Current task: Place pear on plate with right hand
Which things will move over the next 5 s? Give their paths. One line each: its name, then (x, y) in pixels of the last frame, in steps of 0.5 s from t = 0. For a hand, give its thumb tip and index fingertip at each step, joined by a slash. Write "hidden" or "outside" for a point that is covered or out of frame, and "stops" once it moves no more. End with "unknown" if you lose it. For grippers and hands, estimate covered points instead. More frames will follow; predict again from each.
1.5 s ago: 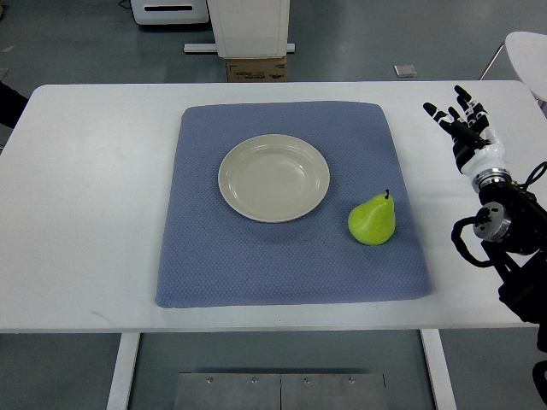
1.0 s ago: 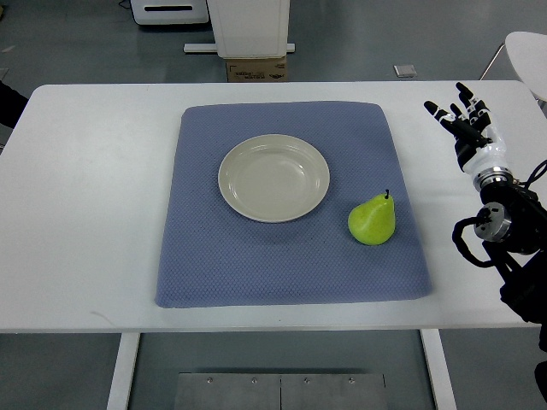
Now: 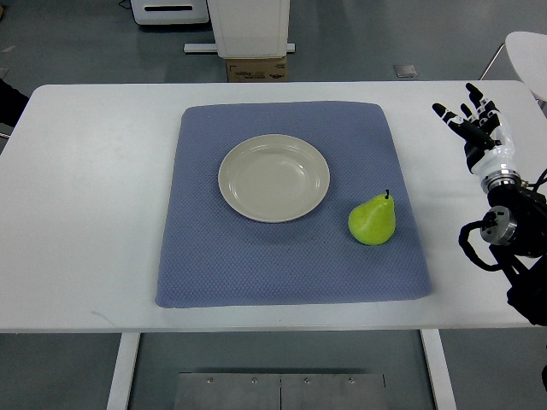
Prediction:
green pear: (373, 220) (373, 220) (373, 220) (373, 220) (373, 220) (373, 220) (373, 220) (373, 220) (374, 214) (373, 203) (349, 157)
black and white robot hand: (433, 105)/(467, 85) (430, 129)/(453, 93) (427, 153)/(440, 102) (418, 176)/(422, 113) (388, 196)/(391, 134) (363, 216)/(366, 153) (358, 230)/(360, 169) (354, 242)/(356, 182) (355, 233)/(358, 182) (353, 222)/(356, 171) (328, 178)/(333, 123)

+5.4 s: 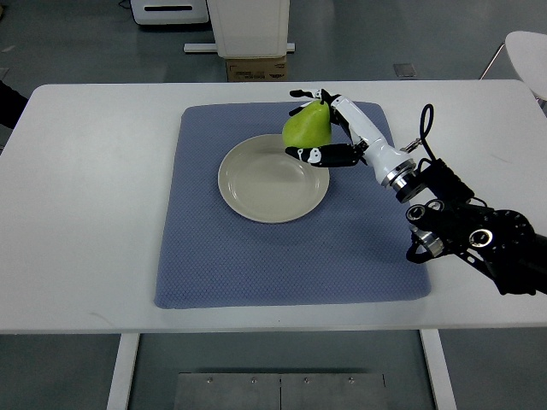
green pear: (308, 128) (259, 134) (282, 142) (277, 163) (278, 175) (281, 179) (283, 174) stops
black and white robot hand: (285, 150)/(291, 93) (237, 158)/(237, 101) (262, 164)/(261, 110) (258, 187)/(254, 134) (259, 200)/(253, 147) (263, 207)/(255, 149) (274, 200)/(267, 142) (278, 199)/(271, 140) (289, 198)/(280, 141) (321, 183)/(317, 131) (353, 158)/(362, 117)

